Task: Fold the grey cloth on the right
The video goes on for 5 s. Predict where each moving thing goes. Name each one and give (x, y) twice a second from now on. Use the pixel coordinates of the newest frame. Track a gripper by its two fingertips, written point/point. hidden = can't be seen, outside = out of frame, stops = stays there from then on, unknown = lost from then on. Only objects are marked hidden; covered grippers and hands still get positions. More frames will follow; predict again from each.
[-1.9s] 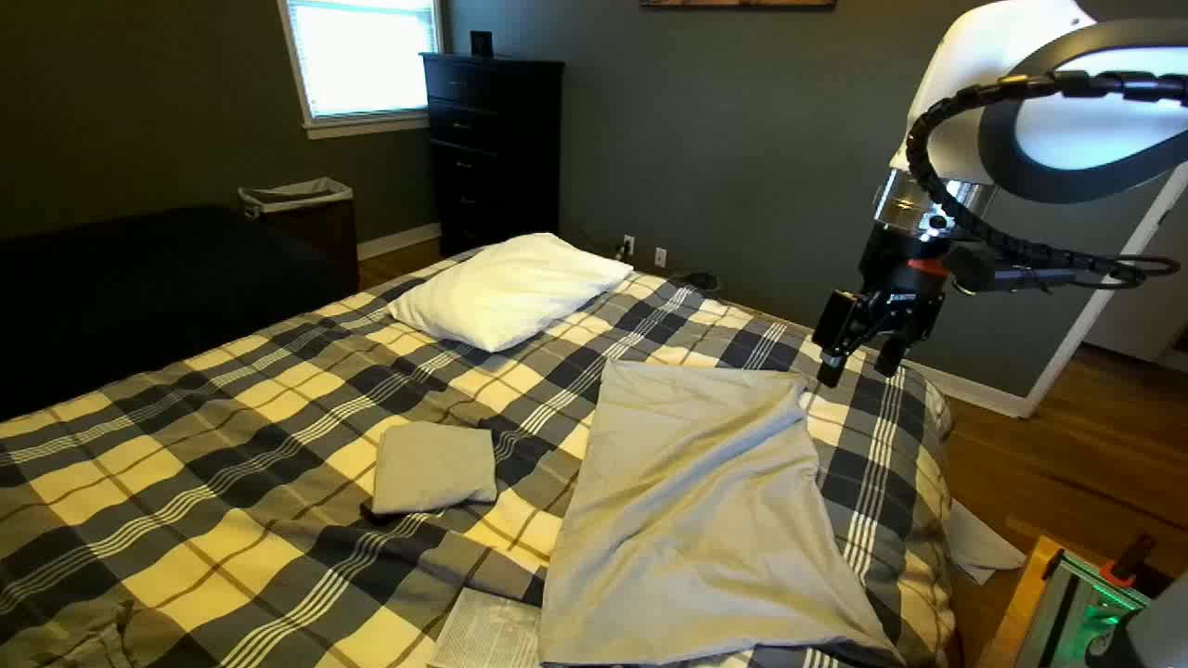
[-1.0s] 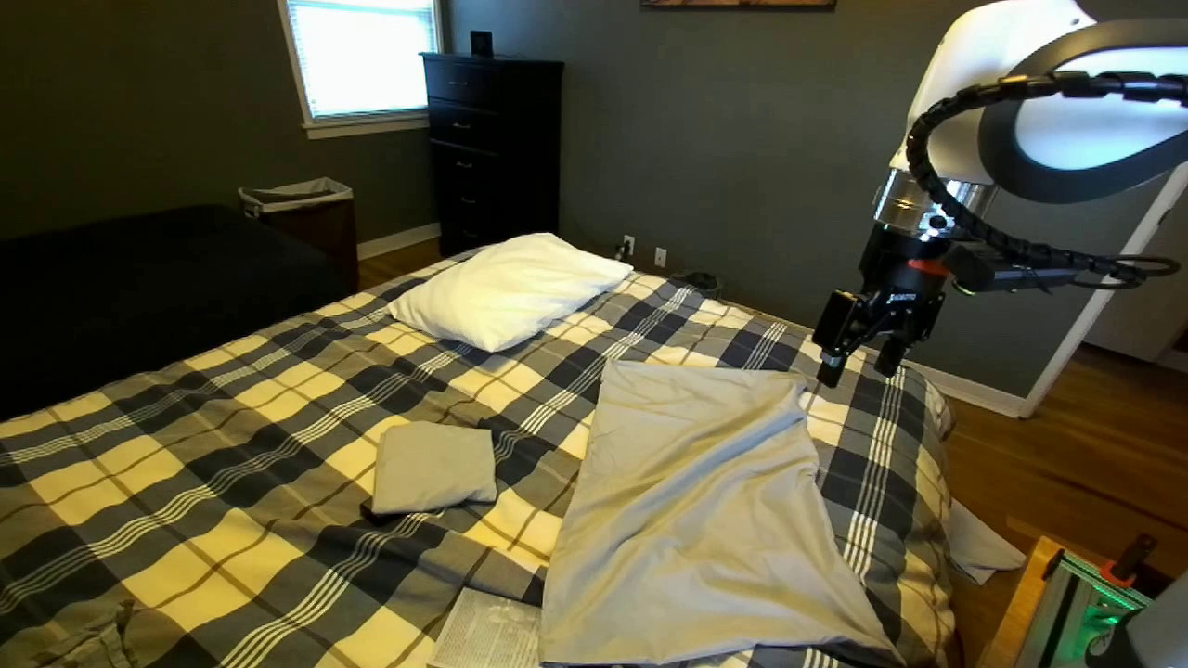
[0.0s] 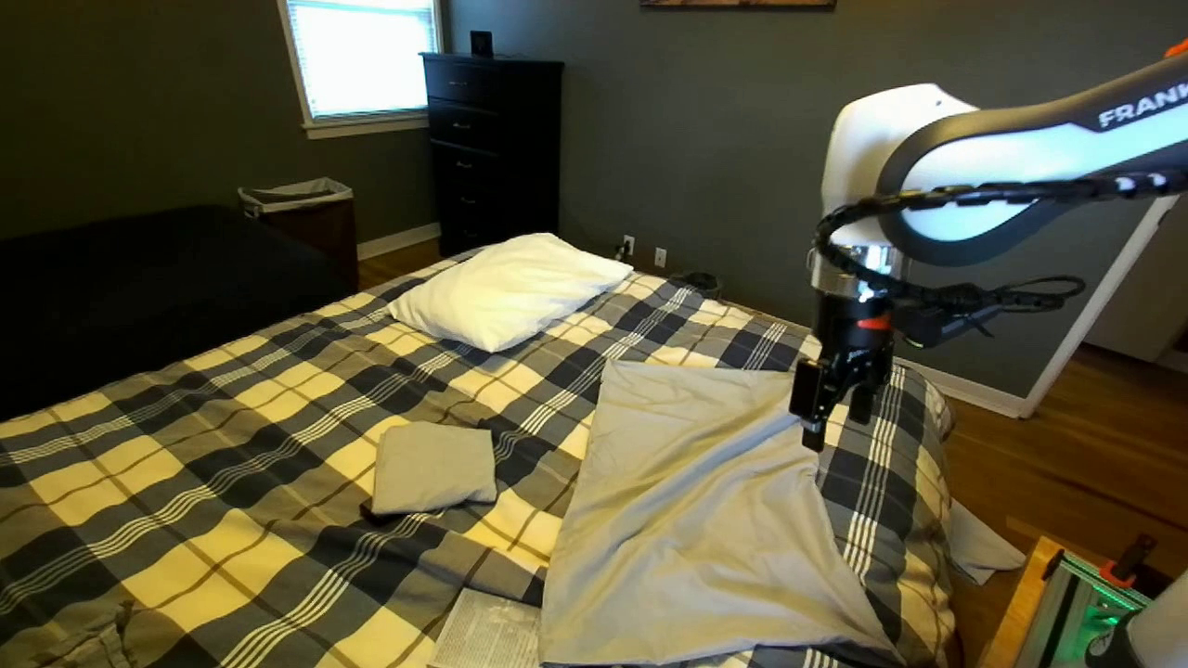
gripper: (857, 422)/(815, 448) (815, 474)/(788, 519) (803, 447)/(791, 502) (719, 415)/(722, 472) (690, 418)/(692, 476) (617, 468)/(605, 533) (572, 525)/(560, 597) (565, 551)/(558, 627) (578, 628)/outside (616, 652)/outside (614, 647)/outside

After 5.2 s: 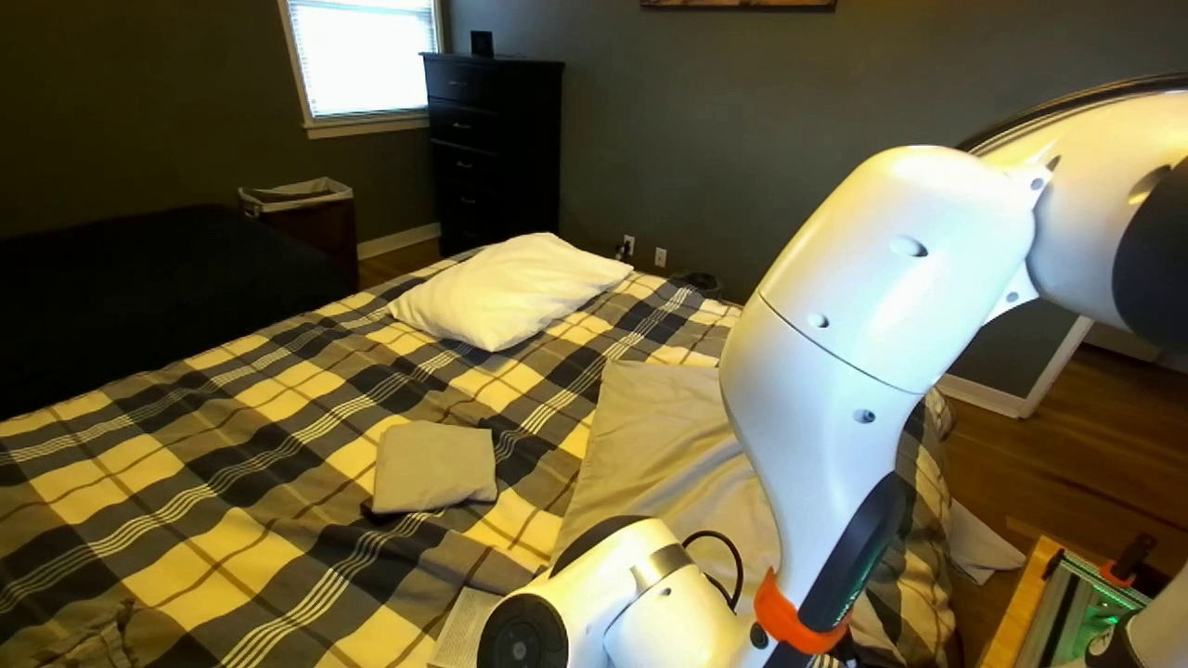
large grey cloth: (702, 523) (702, 523) (702, 522) (703, 520) (705, 514) (709, 499) (711, 484) (710, 470) (707, 464) (707, 450) (706, 440)
gripper: (616, 634)/outside (605, 611)/outside (605, 623)/(597, 659) (604, 631)/(604, 632) (599, 612)/(599, 613) (600, 494)/(600, 494) (607, 476)/(606, 477) (628, 404)/(627, 404) (634, 383)/(633, 384) (666, 352)/(666, 353) (669, 341)/(668, 342)

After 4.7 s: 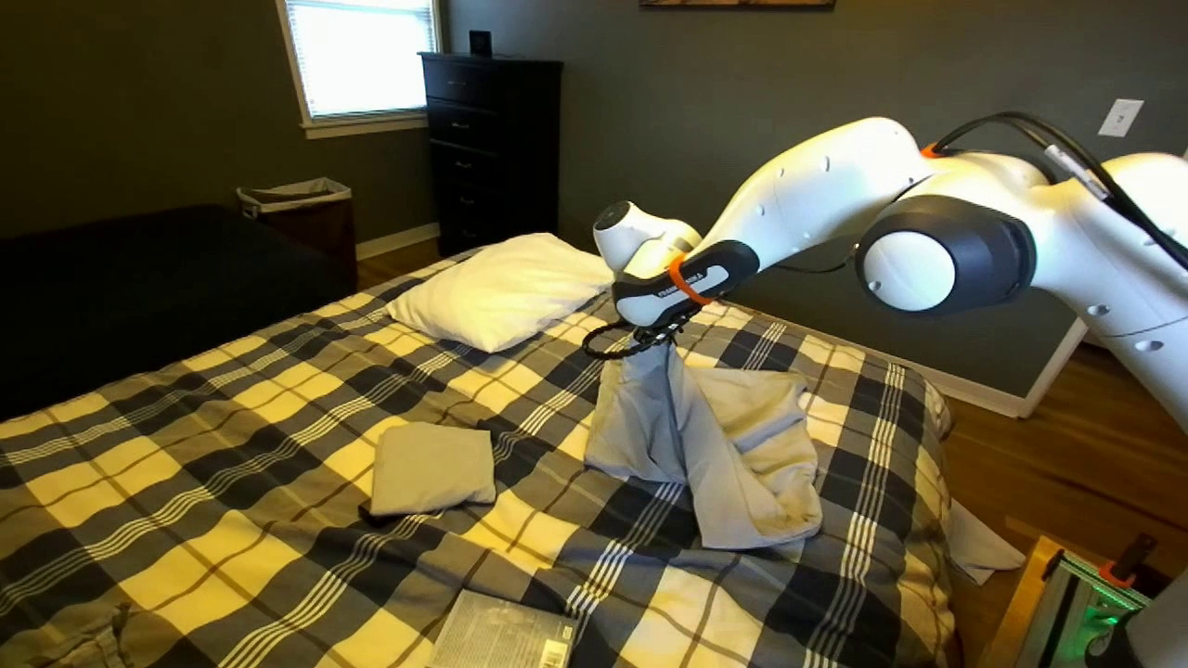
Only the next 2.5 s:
gripper: (674, 343)/(673, 344) (665, 338)/(665, 339) (673, 327)/(672, 328) (679, 321)/(664, 327) (683, 308)/(648, 317) (651, 332)/(614, 346)

